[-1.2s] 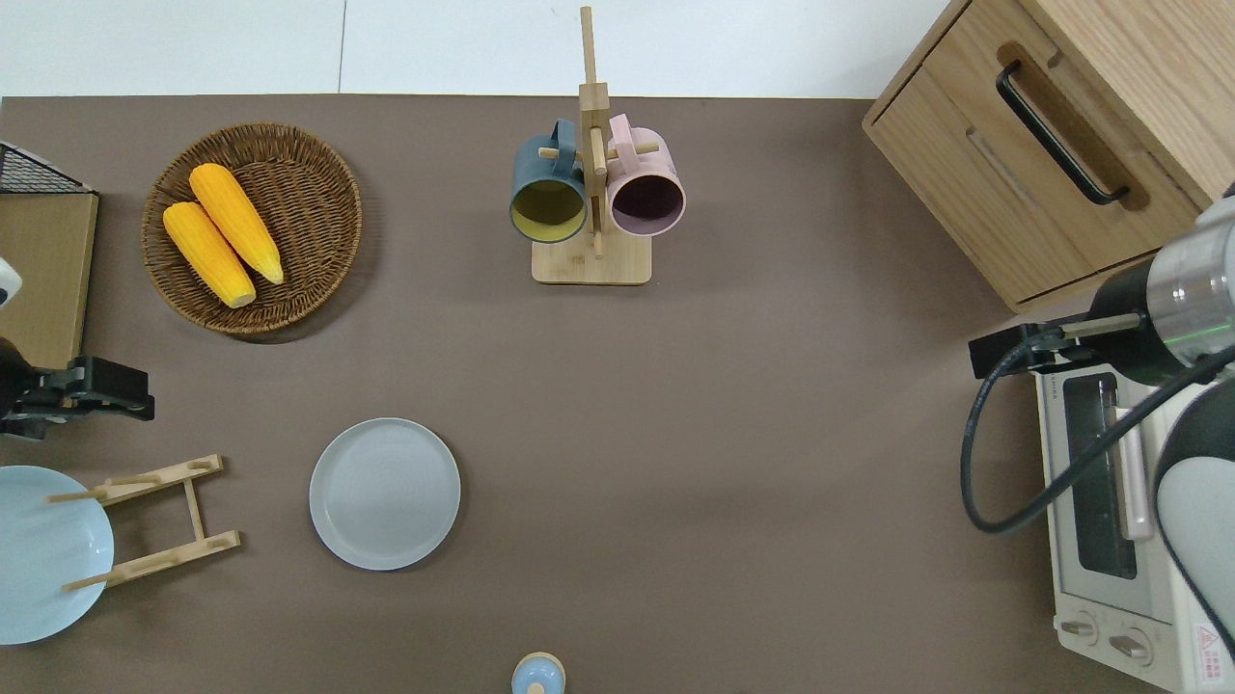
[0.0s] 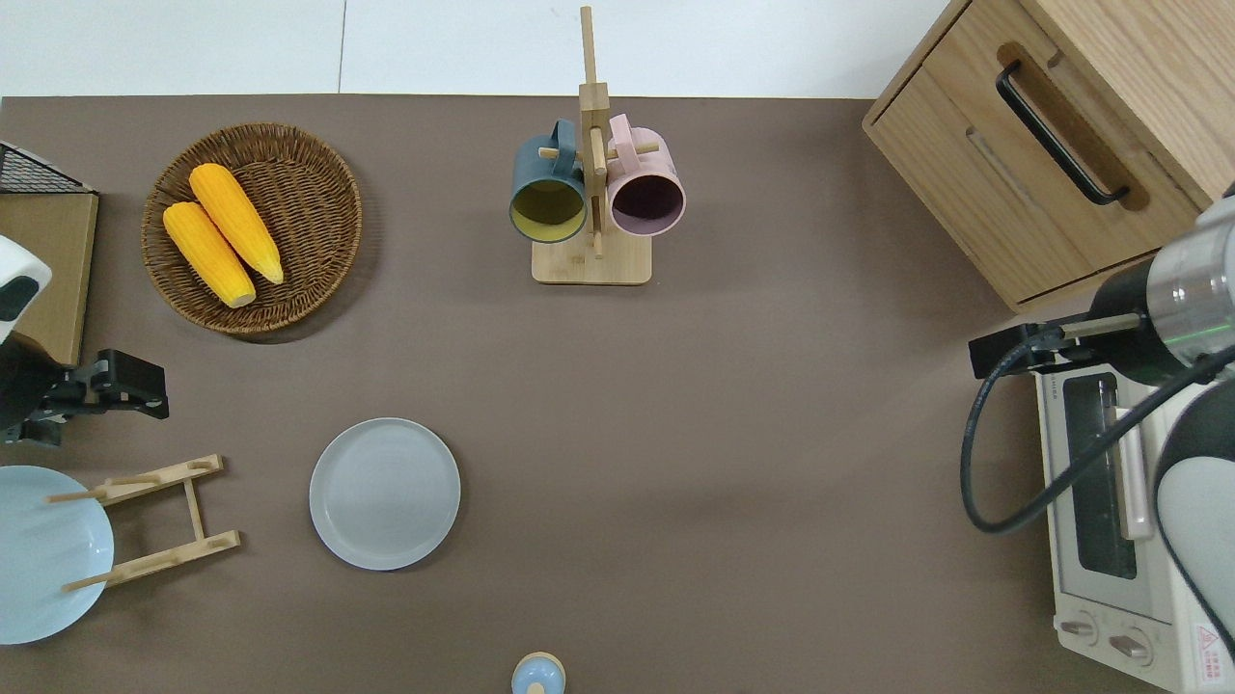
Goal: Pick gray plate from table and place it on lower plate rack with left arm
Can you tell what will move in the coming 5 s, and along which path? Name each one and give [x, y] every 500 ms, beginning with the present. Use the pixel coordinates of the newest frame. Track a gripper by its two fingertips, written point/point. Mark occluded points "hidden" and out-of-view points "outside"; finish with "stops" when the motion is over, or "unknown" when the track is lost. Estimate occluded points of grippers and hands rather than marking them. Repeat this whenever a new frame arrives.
gray plate: [384, 494] [384, 494] [384, 494] [384, 494] [384, 494] [384, 494] [384, 494] [384, 468] [329, 462] [261, 461] [187, 478]
left gripper: [166, 397]/[166, 413] [228, 412]/[228, 431] [307, 433]/[306, 453] [331, 456]/[328, 475] [350, 467]/[345, 486] [361, 468]/[355, 488] [346, 475]/[342, 488] [334, 462]/[329, 477] [278, 450]/[271, 464] [210, 438]/[203, 452] [152, 443]/[147, 456]

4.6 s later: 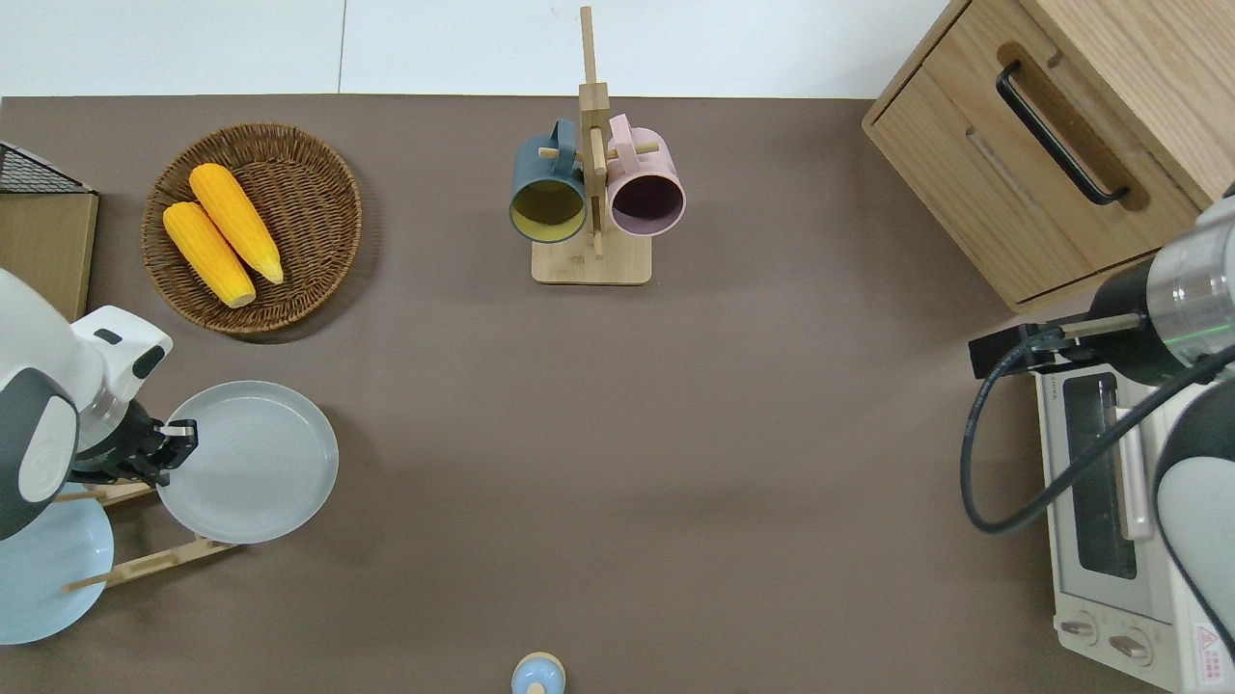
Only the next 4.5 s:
gray plate: [247, 461] [172, 482] [126, 500] [121, 512] [117, 523] [121, 524] [128, 522] stops
left gripper: [197, 436]/[189, 449] [141, 445]/[136, 458] [99, 459]/[94, 471] [76, 479]/[70, 493] [52, 500]/[45, 515] [92, 472]/[84, 489] [154, 426]/[146, 446] [215, 381]/[208, 404] [224, 362]/[217, 385] [133, 403]/[131, 421]

